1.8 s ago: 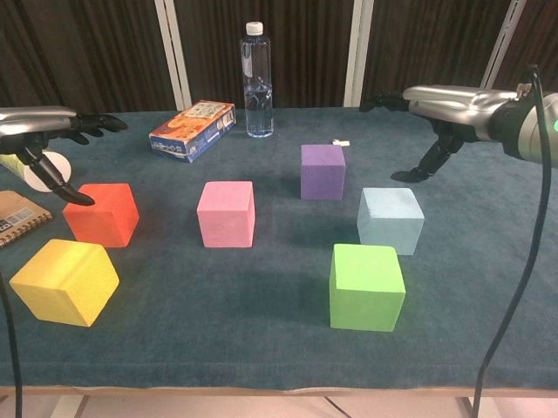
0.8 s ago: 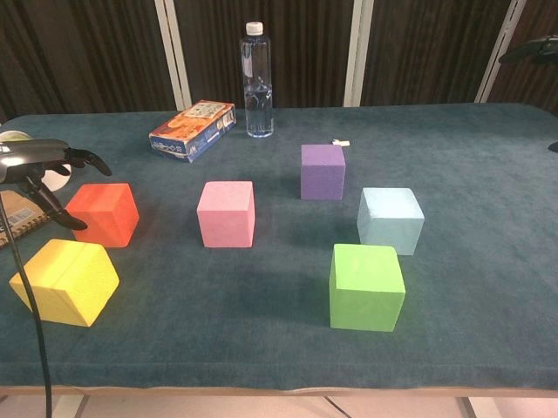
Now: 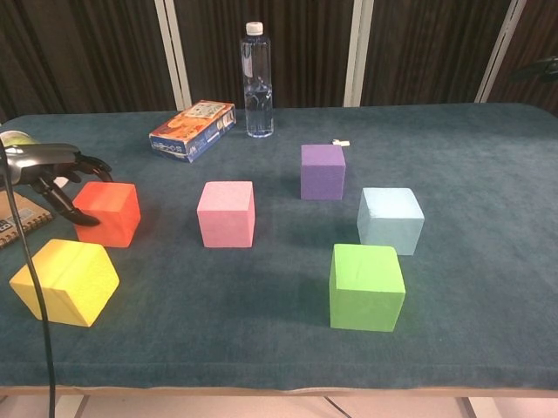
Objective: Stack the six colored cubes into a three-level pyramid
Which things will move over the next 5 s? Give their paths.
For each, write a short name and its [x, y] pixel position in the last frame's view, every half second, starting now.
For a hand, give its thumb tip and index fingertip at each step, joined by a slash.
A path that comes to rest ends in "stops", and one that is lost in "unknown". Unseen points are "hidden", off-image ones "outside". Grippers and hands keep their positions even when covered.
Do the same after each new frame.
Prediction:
orange cube: [106, 214] [151, 198] [173, 205] [186, 214] stops
left robot hand: [99, 222]/[112, 183] [144, 206]/[153, 166] [167, 213]/[176, 173] [183, 223]/[192, 183] [186, 225]/[194, 184] [185, 228]/[195, 184] [163, 228]/[185, 170] [126, 217]/[159, 144] outside outside outside
right robot hand: [556, 161]/[509, 77] [556, 165]/[516, 80] [556, 166]/[521, 81] [556, 167]/[526, 82] [556, 168]/[526, 83] [556, 169]/[526, 84] [556, 170]/[523, 87] [541, 177]/[501, 98] [458, 209]/[419, 141] [392, 234]/[366, 173] [393, 232]/[372, 176]

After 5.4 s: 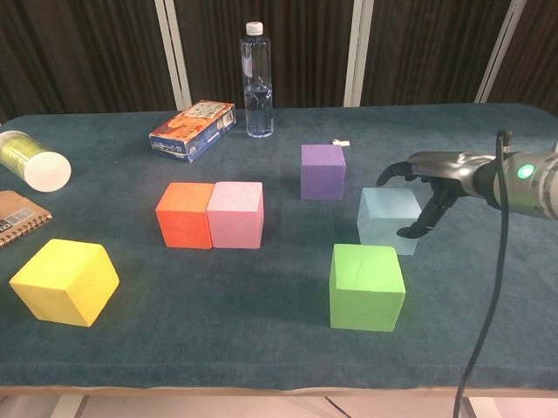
light blue cube: [390, 221] [368, 203] [334, 190] [311, 200] [307, 208] [310, 210] [316, 204] [312, 211] [306, 208] [303, 211] [293, 211]
right robot hand: [398, 233]/[378, 185] [378, 214]/[368, 170] [342, 199]/[336, 156] [317, 210]/[313, 168] [313, 218]/[310, 176] [316, 219]/[312, 176] [322, 213]/[317, 170] [318, 221]/[313, 178] [310, 219]/[308, 176] [307, 221]/[304, 179] [297, 221]/[296, 179]

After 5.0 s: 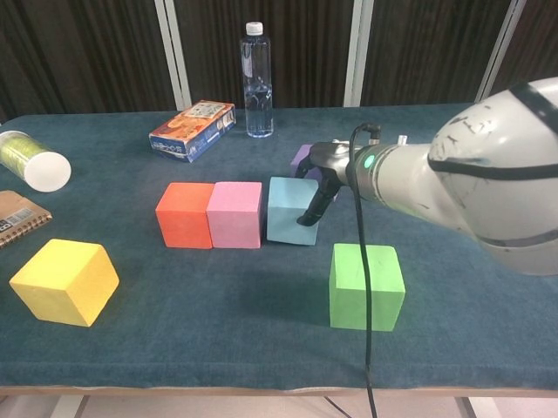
light blue cube: [293, 211] [288, 212] [288, 213] [288, 214] [288, 214] [288, 214] [286, 215] [283, 215] [276, 216] stops
green cube: [366, 287] [366, 287] [366, 287] [366, 287] [366, 287] [366, 287] [363, 287] [359, 286] [355, 285] [370, 288] [368, 288]
right robot hand: [297, 221]/[296, 179] [293, 222]/[292, 179] [293, 222]/[290, 175] [298, 221]/[290, 167] [337, 209]/[320, 167] [381, 211]/[356, 198] [357, 218]/[334, 211] [333, 223]/[310, 221] [328, 220]/[305, 221] [348, 227]/[323, 212] [379, 176]/[355, 132]

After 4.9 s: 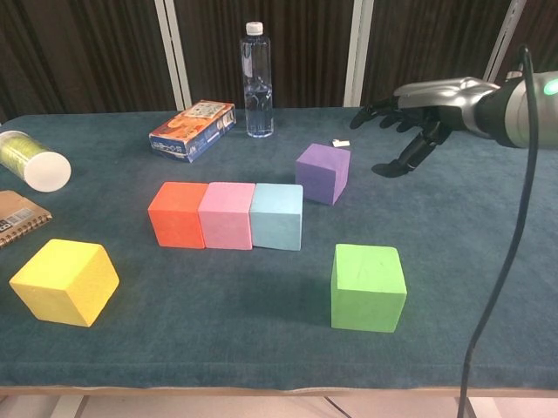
yellow cube: [66, 282] [66, 282] [66, 282] [66, 282] [66, 283] [74, 239] [123, 177] [170, 167] [186, 171] [194, 172] [197, 175]
left robot hand: outside outside [1, 311]/[46, 219] [15, 325]/[86, 226] [49, 307]/[99, 218] [58, 263]/[101, 177] [111, 195]/[139, 129] [161, 180]/[178, 127] [178, 184]/[193, 130] [188, 186]/[200, 131] [191, 190]/[203, 134]
right robot hand: [372, 169]/[351, 127] [409, 179]/[379, 129] [442, 161]/[409, 111] [456, 163]/[419, 115] [461, 172]/[424, 125] [475, 163]/[438, 117] [485, 148]/[450, 104] [493, 144]/[461, 102] [498, 146]/[466, 105] [504, 144]/[471, 103] [508, 145]/[476, 103]

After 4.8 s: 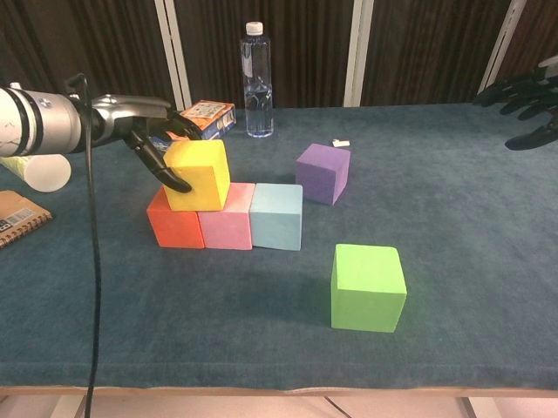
green cube: [368, 288] [368, 288] [368, 288] [368, 288] [368, 288] [368, 288] [368, 288] [368, 288] [368, 286] [390, 195] [332, 166]
left robot hand: [191, 189]/[202, 134] [191, 191]/[203, 135] [188, 193]/[205, 138] [177, 188]/[202, 134] [117, 186]/[153, 125] [19, 223]/[55, 163] [0, 245]/[19, 180] [0, 255]/[8, 188] outside outside outside
right robot hand: [506, 145]/[473, 103] [513, 146]/[479, 103] [517, 146]/[484, 103] [523, 145]/[490, 102] [529, 165]/[491, 115] [509, 247]/[457, 175] [454, 285]/[415, 207] [403, 308]/[376, 235] [391, 304]/[381, 246] [417, 212]/[405, 152] [353, 177]/[347, 127]

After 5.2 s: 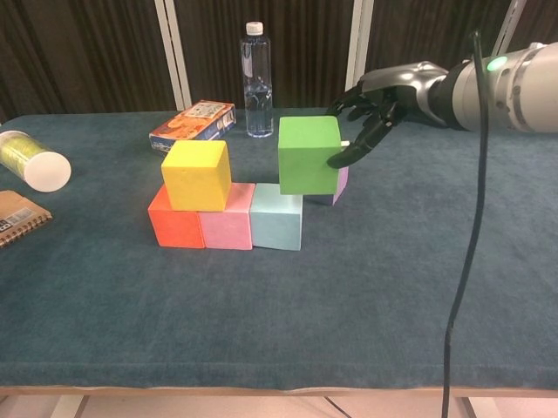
green cube: [310, 155] [285, 164] [272, 167] [260, 174] [254, 176] stops
right robot hand: [328, 163]/[324, 117] [303, 168]/[303, 127] [289, 172]/[290, 132] [277, 179]/[280, 138] [271, 182]/[273, 141] [267, 183]/[267, 142] [272, 181]/[272, 134] [296, 163]/[291, 115] [348, 150]/[331, 103] [325, 173]/[310, 115] [257, 174]/[258, 108]

